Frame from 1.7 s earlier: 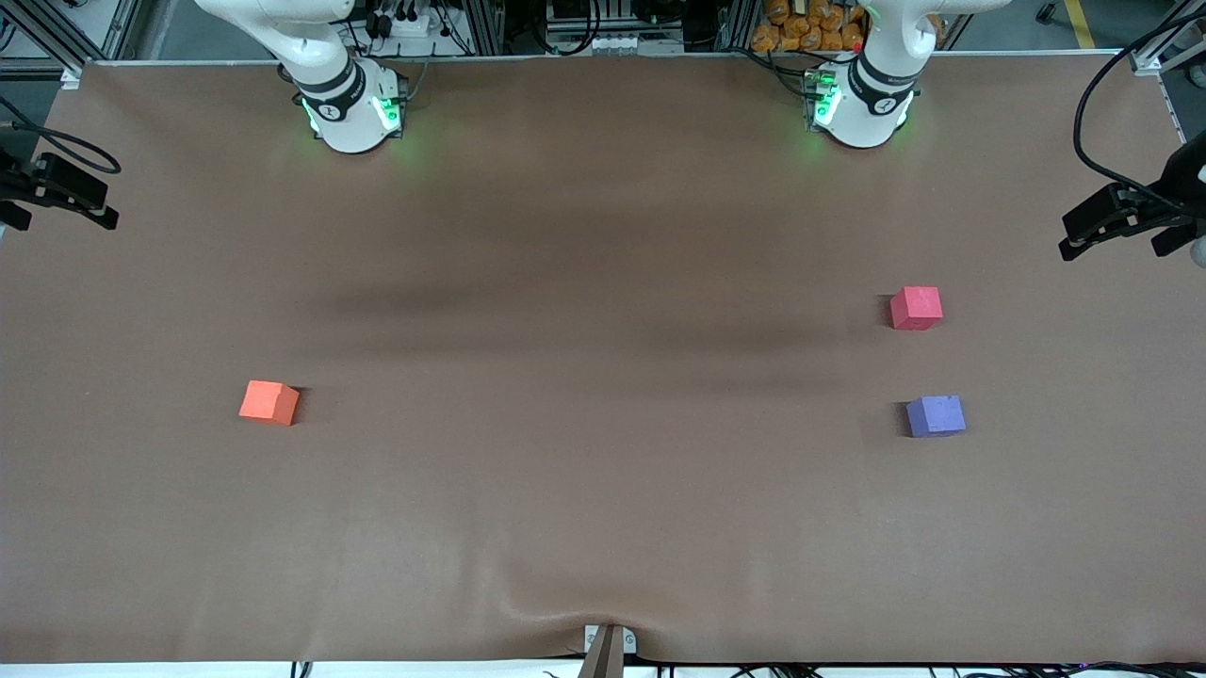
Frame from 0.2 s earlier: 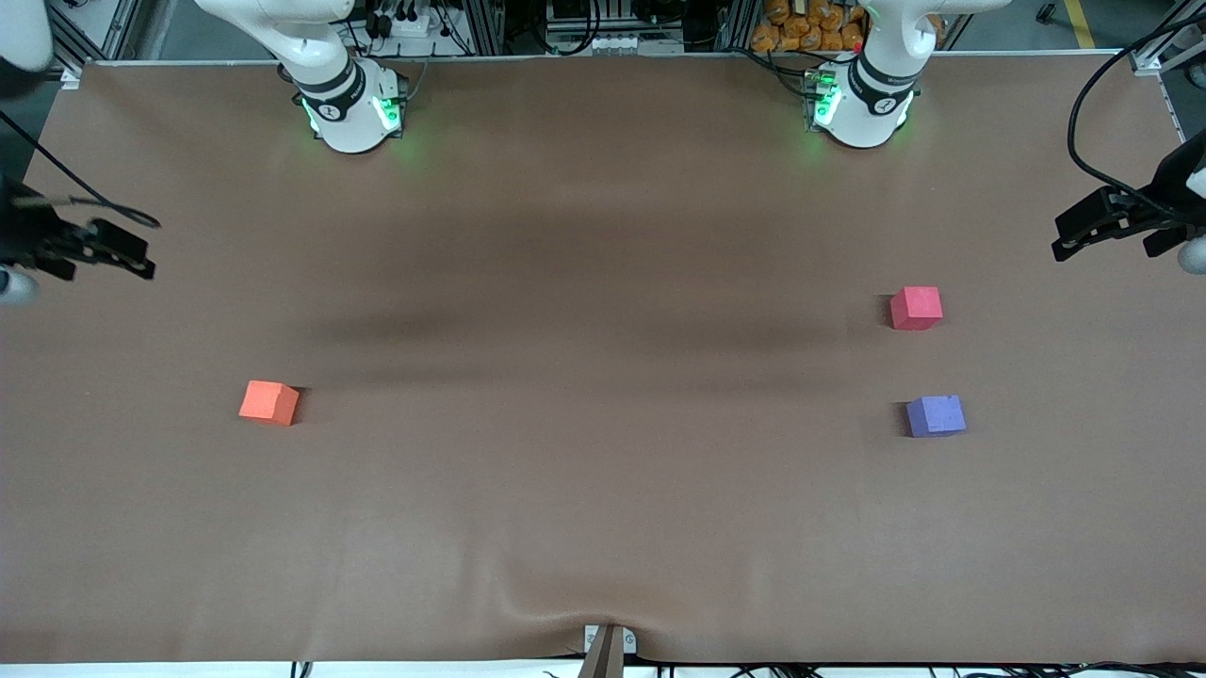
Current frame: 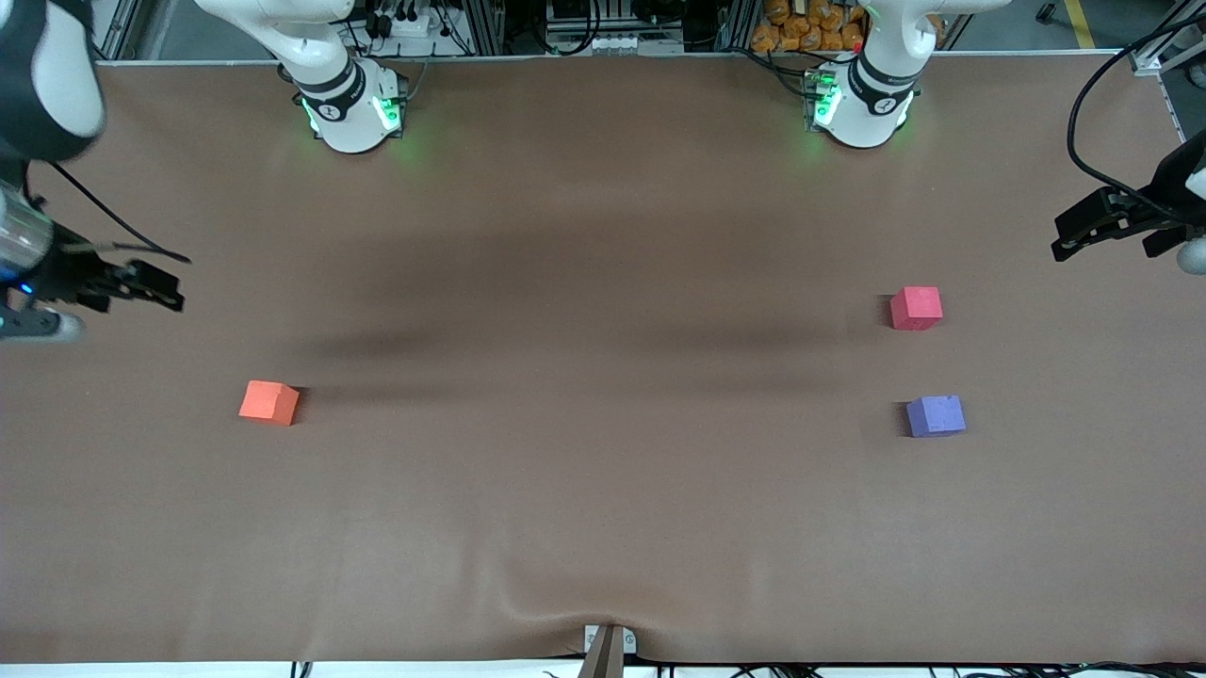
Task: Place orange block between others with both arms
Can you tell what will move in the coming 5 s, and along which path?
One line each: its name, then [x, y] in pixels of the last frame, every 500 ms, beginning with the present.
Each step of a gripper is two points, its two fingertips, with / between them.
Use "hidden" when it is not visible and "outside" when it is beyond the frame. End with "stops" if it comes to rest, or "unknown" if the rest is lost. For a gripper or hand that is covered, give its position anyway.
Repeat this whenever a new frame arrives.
robot's left gripper: [1059, 254]/[1143, 250] [1060, 255]/[1144, 250] [1059, 256]/[1143, 251] [1059, 256]/[1143, 250] [1053, 256]/[1136, 251] [1037, 257]/[1120, 254] [1024, 260]/[1107, 258] [1033, 259]/[1116, 257] [1047, 255]/[1131, 252] [1066, 255]/[1150, 249] [1067, 254]/[1151, 247]
robot's right gripper: [109, 304]/[177, 303] [175, 346]/[232, 347] [212, 373]/[264, 372] [209, 380]/[259, 378] [211, 381]/[262, 378] [214, 381]/[265, 378] [231, 392]/[280, 389] [252, 399]/[299, 395] [249, 400]/[297, 396] [243, 404]/[291, 401] [256, 405]/[286, 403]

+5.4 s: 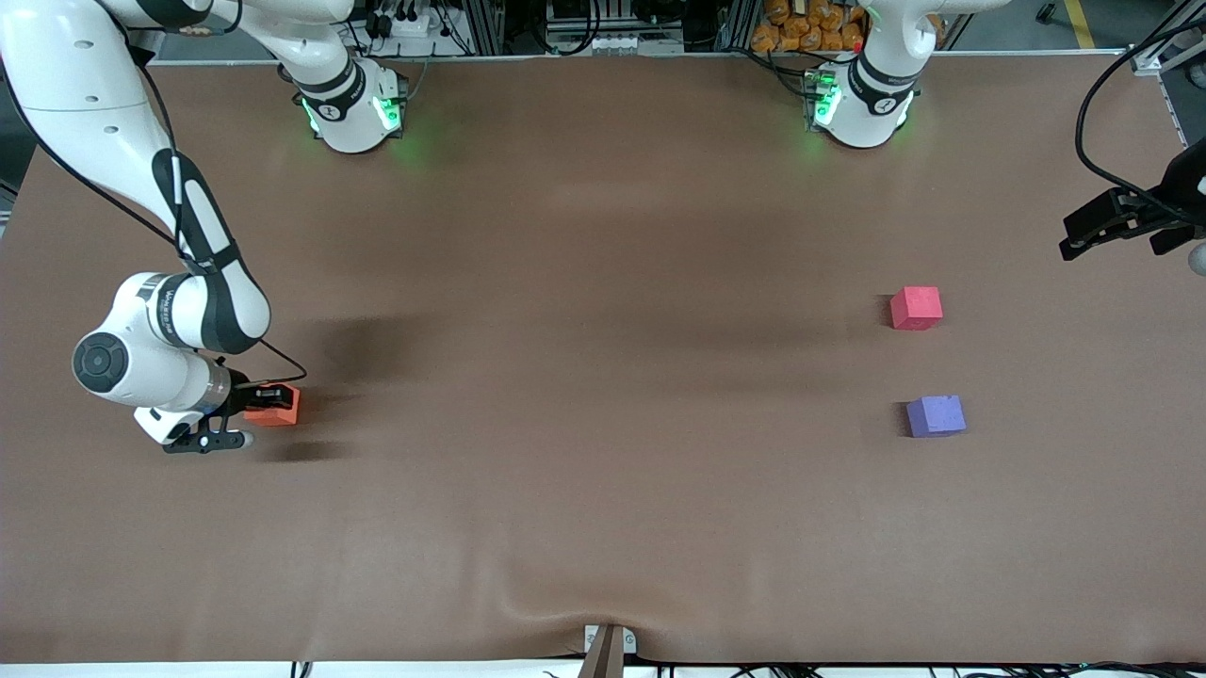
orange block: [271, 405] [276, 402] [337, 395] [474, 371] [581, 346] [605, 343] stops
robot's left gripper: [1067, 253]/[1151, 247] [1066, 253]/[1150, 247] [1066, 253]/[1150, 247] [1066, 253]/[1149, 247] [1062, 253]/[1145, 247] [1025, 258]/[1104, 257] [952, 281]/[1026, 283] [790, 315]/[858, 316] [659, 350]/[722, 353] [583, 353]/[639, 354] [570, 338]/[622, 337]
robot's right gripper: [258, 406]/[286, 403] [258, 407]/[289, 402] [314, 396]/[345, 386] [463, 370]/[493, 362] [577, 338]/[605, 334] [589, 342]/[617, 340] [573, 353]/[623, 350] [494, 376]/[551, 378] [337, 376]/[398, 380] [196, 348]/[259, 348] [78, 306]/[147, 298]

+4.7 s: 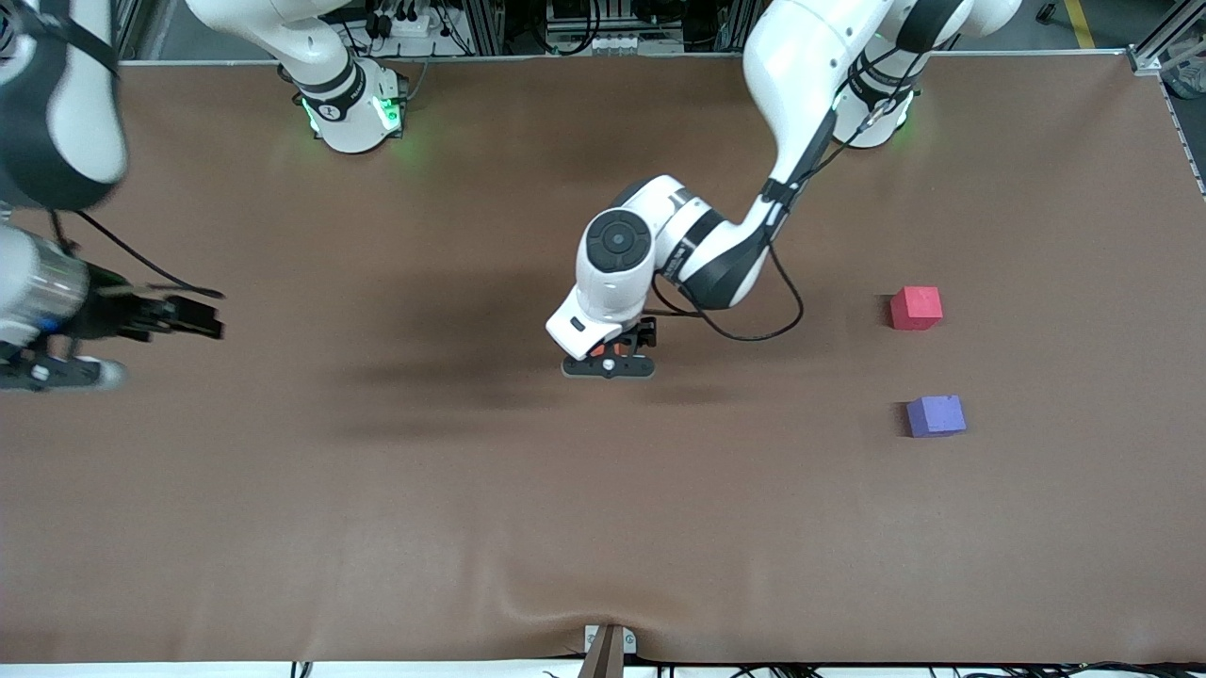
orange block: [605, 343] [605, 343] [605, 343] [605, 343] [605, 343] hidden hidden hidden [790, 387] [877, 396] [911, 393]
robot's left gripper: [576, 346]/[630, 347] [576, 341]/[626, 340] [578, 344]/[628, 343] [576, 346]/[625, 345] [580, 343]/[625, 342] [586, 343]/[615, 342] [604, 364]/[634, 360] [673, 383]/[706, 376] [779, 390]/[812, 381] [865, 402]/[896, 393] [923, 403]/[953, 398]
robot's right gripper: [154, 334]/[219, 332] [47, 280]/[119, 272] [54, 255]/[127, 253] [51, 247]/[124, 245] [43, 238]/[118, 243] [35, 237]/[112, 242] [24, 239]/[101, 245] stops

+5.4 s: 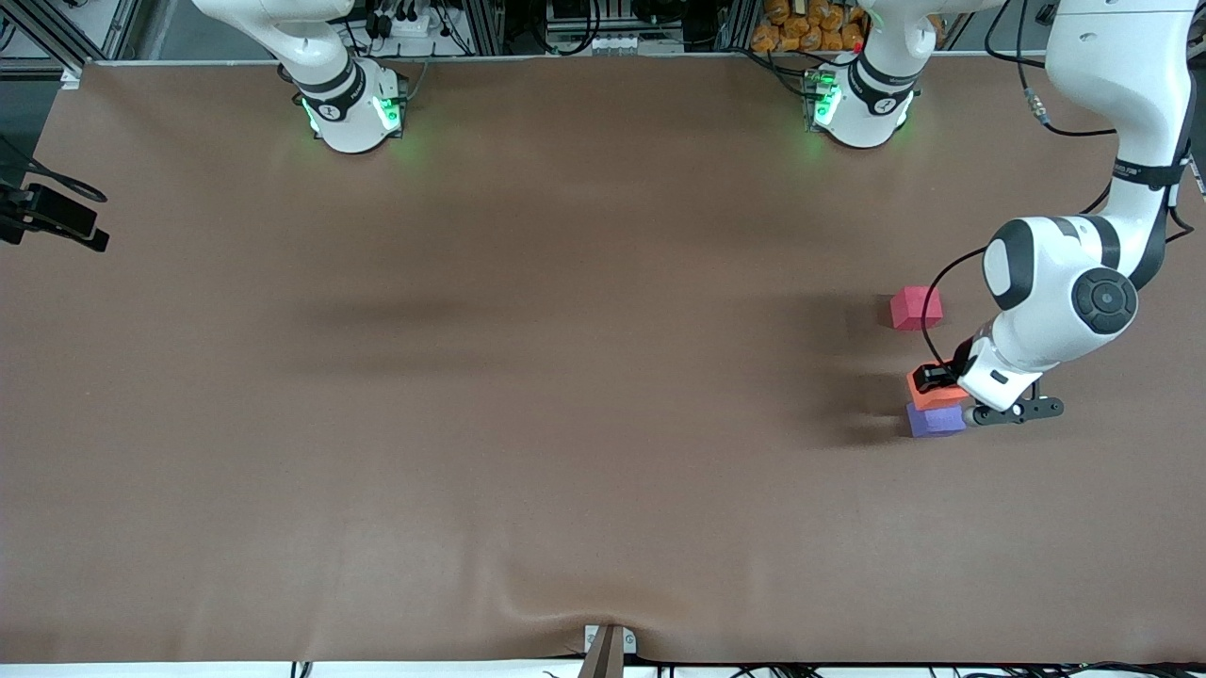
orange block: [935, 388] [935, 377] [935, 367] [935, 356] [931, 357] stops
robot's left gripper: [923, 389]/[952, 385] [925, 369]/[955, 365] [923, 358]/[952, 354] [922, 358]/[950, 354] [916, 358]/[944, 354] [918, 359]/[946, 356] [913, 363]/[941, 360] [911, 363]/[939, 360] [908, 367]/[956, 362] [940, 362]/[993, 356] [979, 359]/[1043, 355]
robot's right gripper: [25, 237]/[103, 244] [38, 238]/[115, 243] [39, 237]/[116, 242] [36, 227]/[113, 233] [14, 213]/[89, 223] [10, 207]/[85, 216] [3, 217]/[81, 223] stops

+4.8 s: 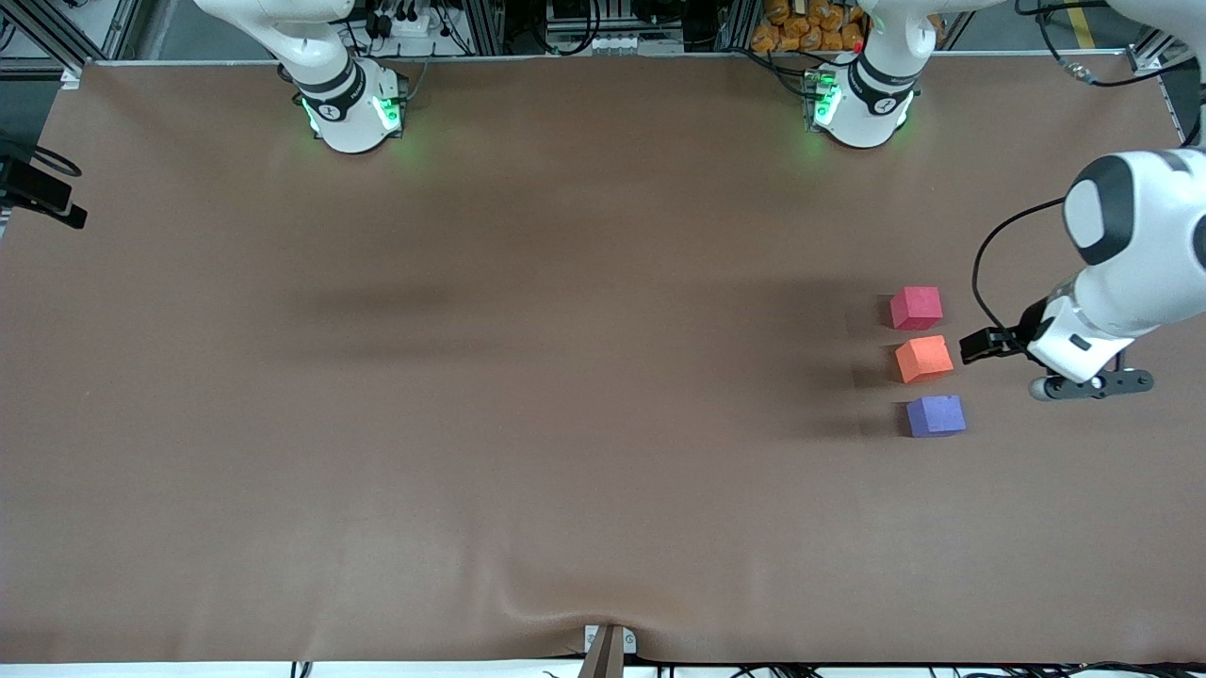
robot's left gripper: [967, 359]/[1026, 354] [1008, 353]/[1078, 348] [1041, 323]/[1117, 320] [1057, 297]/[1139, 293] [1056, 282]/[1141, 279] [1058, 268]/[1144, 266] [1052, 247]/[1139, 246] [1039, 239]/[1123, 239] [1021, 231]/[1103, 233] [1017, 217]/[1097, 218] unknown

